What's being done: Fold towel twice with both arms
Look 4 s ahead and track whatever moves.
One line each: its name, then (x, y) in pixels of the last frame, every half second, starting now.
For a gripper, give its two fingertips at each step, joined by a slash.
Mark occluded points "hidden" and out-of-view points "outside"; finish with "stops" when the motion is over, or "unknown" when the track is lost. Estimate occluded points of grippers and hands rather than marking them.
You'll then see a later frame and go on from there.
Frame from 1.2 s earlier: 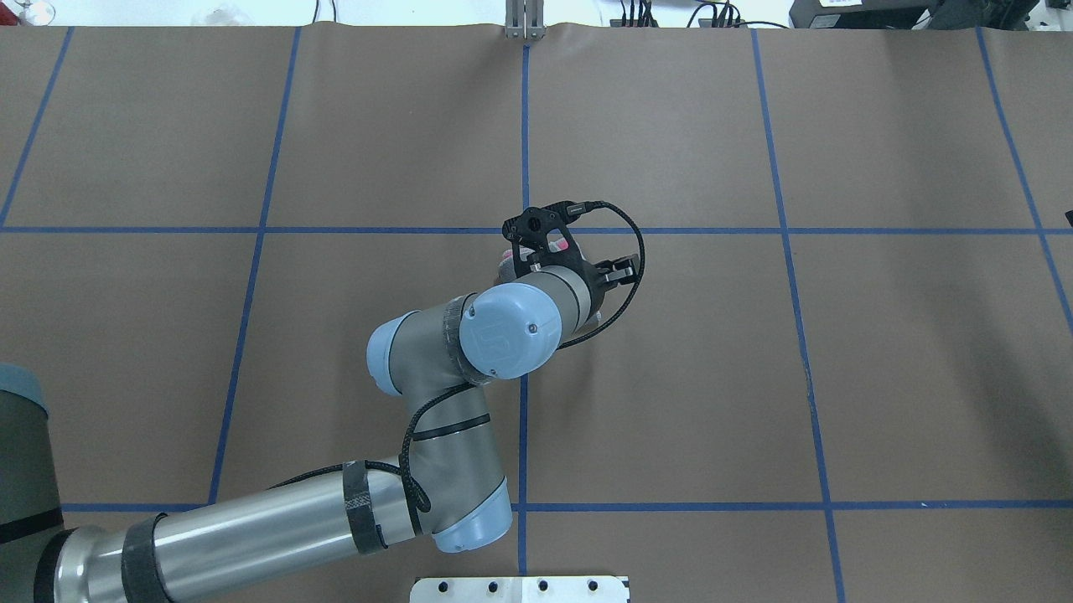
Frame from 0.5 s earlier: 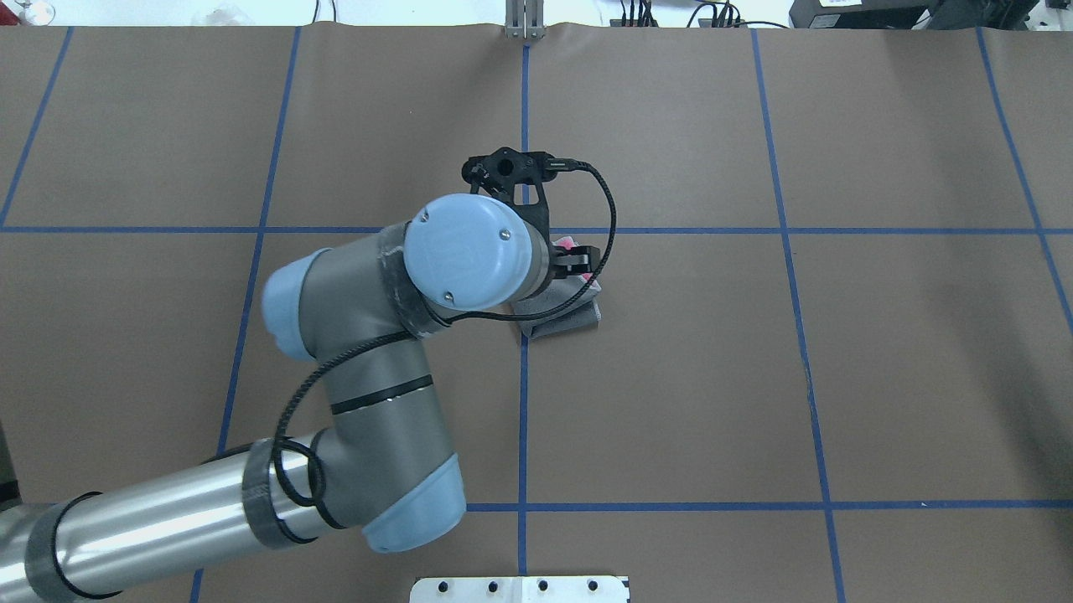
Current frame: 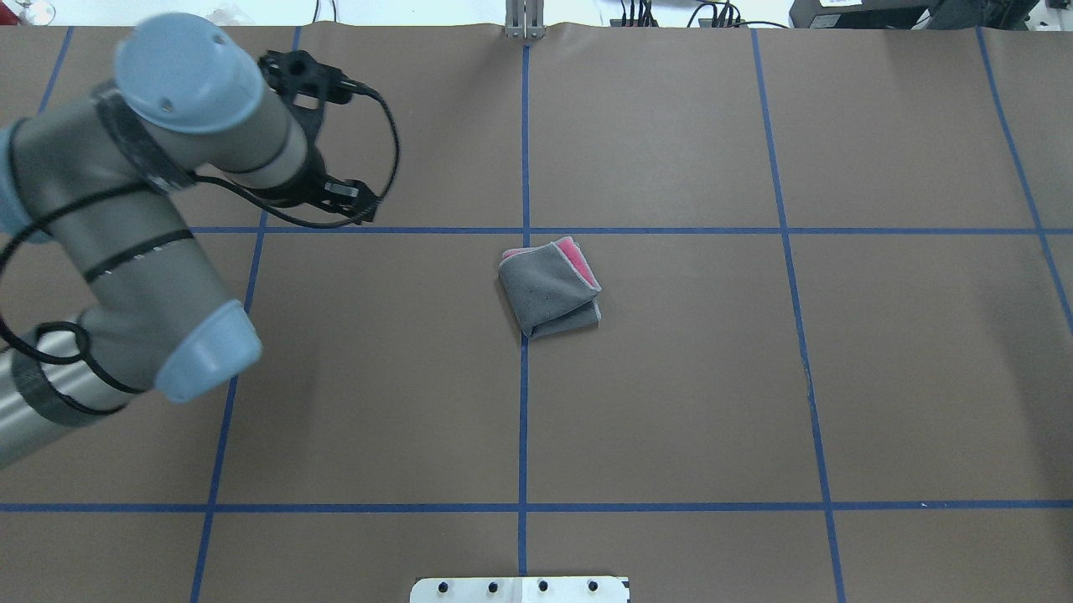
robot's left gripper: (287, 198)/(357, 217) (59, 184)/(127, 208) outside outside outside stops

